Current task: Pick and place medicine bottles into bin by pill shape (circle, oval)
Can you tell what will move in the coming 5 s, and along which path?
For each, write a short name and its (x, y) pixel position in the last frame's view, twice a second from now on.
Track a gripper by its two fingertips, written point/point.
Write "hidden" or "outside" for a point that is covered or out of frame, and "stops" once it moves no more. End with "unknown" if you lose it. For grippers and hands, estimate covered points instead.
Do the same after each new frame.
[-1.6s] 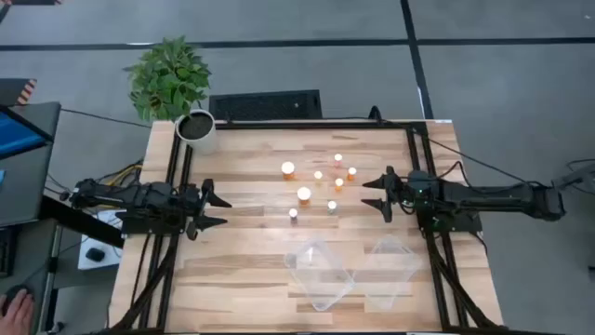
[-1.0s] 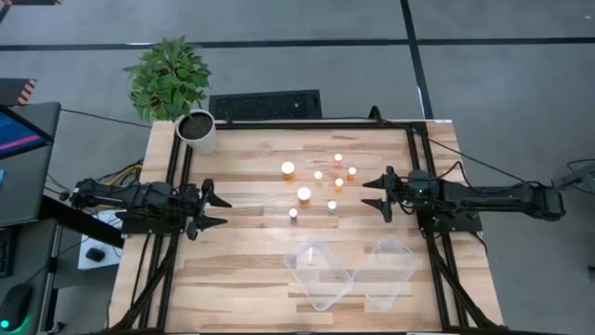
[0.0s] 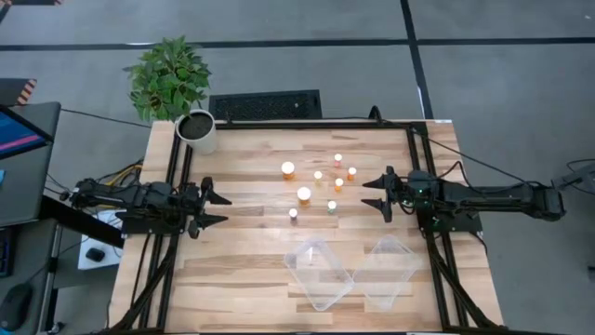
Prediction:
robot's left gripper: (231, 203)/(228, 217) (231, 190)/(231, 203) (226, 180)/(227, 193) (221, 170)/(221, 183) stops
robot's right gripper: (361, 201)/(363, 186) (361, 201)/(363, 187) (360, 197)/(361, 184) (360, 189)/(360, 176) (362, 169)/(366, 153) (354, 168)/(363, 154) (346, 171)/(355, 159) (346, 173)/(355, 161) (347, 173)/(357, 161) (346, 176)/(355, 164) (352, 167)/(360, 154)

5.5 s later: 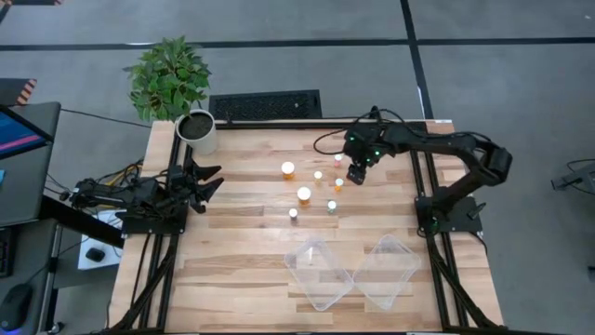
small orange bottle with white cap: hidden hidden hidden hidden (359, 176) (382, 196) (396, 240) hidden hidden hidden hidden
robot's right gripper: (349, 174)/(355, 161) (348, 179)/(354, 167) (348, 176)/(353, 163) (350, 172)/(352, 166) (354, 171)/(356, 167) (384, 192)/(386, 187) (399, 236)/(401, 231) (399, 257)/(402, 251) (395, 263)/(399, 257) stops

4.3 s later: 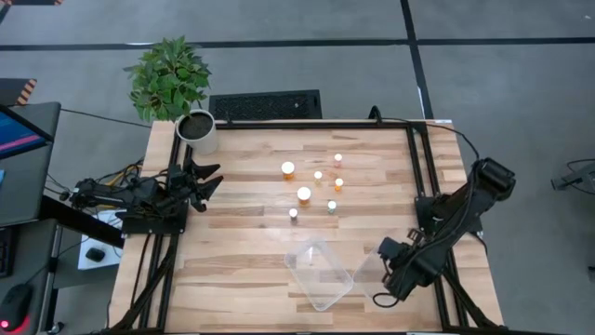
robot's right gripper: (396, 263)/(400, 257) (395, 260)/(399, 255) (392, 259)/(397, 252) (390, 256)/(395, 249) (390, 256)/(395, 249) (390, 257)/(395, 249) (389, 259)/(396, 248) (391, 260)/(399, 244) (372, 218)/(379, 201) (354, 193)/(359, 177) (345, 185)/(350, 170)

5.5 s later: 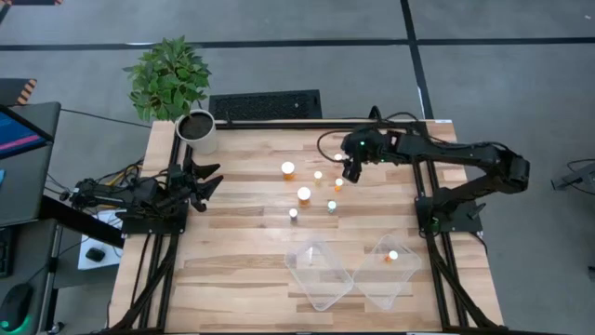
large orange bottle with white cap: (304, 195) (304, 195) (304, 195) (304, 195) (304, 195) (304, 195) (304, 195) (304, 195) (313, 191) (349, 206) (379, 240)
robot's right gripper: (337, 161)/(343, 148) (315, 171)/(318, 156) (301, 194)/(299, 179) (303, 201)/(300, 184) (303, 203)/(300, 184) (303, 204)/(300, 186) (303, 201)/(301, 184) (303, 199)/(302, 186) (306, 194)/(305, 182) (352, 211)/(353, 198) (386, 257)/(390, 244)

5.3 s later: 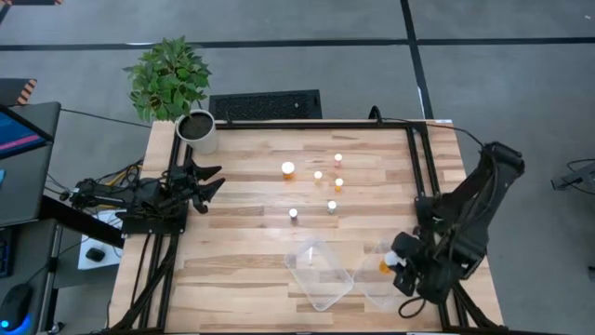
robot's right gripper: (388, 267)/(393, 254) (380, 266)/(386, 253) (377, 266)/(384, 254) (376, 266)/(384, 254) (376, 266)/(384, 254) (375, 267)/(384, 255) (375, 267)/(384, 254) (374, 253)/(381, 236) (339, 190)/(346, 174) (300, 208)/(301, 193) (290, 220)/(289, 205)

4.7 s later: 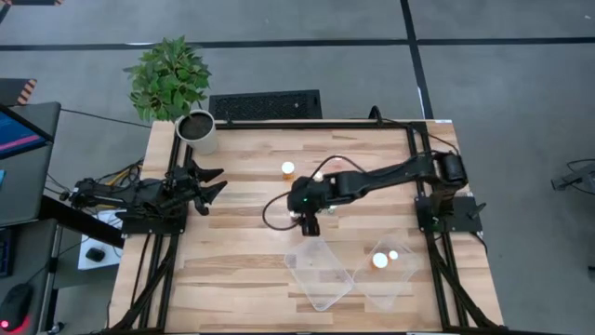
small dark bottle with white cap: (293, 215) (293, 215) (293, 215) (293, 215) (293, 215) (293, 215) (293, 215) (293, 215) (294, 214) (325, 221) (377, 234)
robot's right gripper: (293, 221)/(292, 206) (290, 219)/(289, 203) (291, 220)/(290, 205) (292, 219)/(291, 204) (293, 218)/(293, 208) (293, 217)/(292, 209) (292, 220)/(291, 206) (291, 217)/(290, 207) (292, 215)/(292, 209) (323, 223)/(323, 215) (382, 233)/(386, 226)

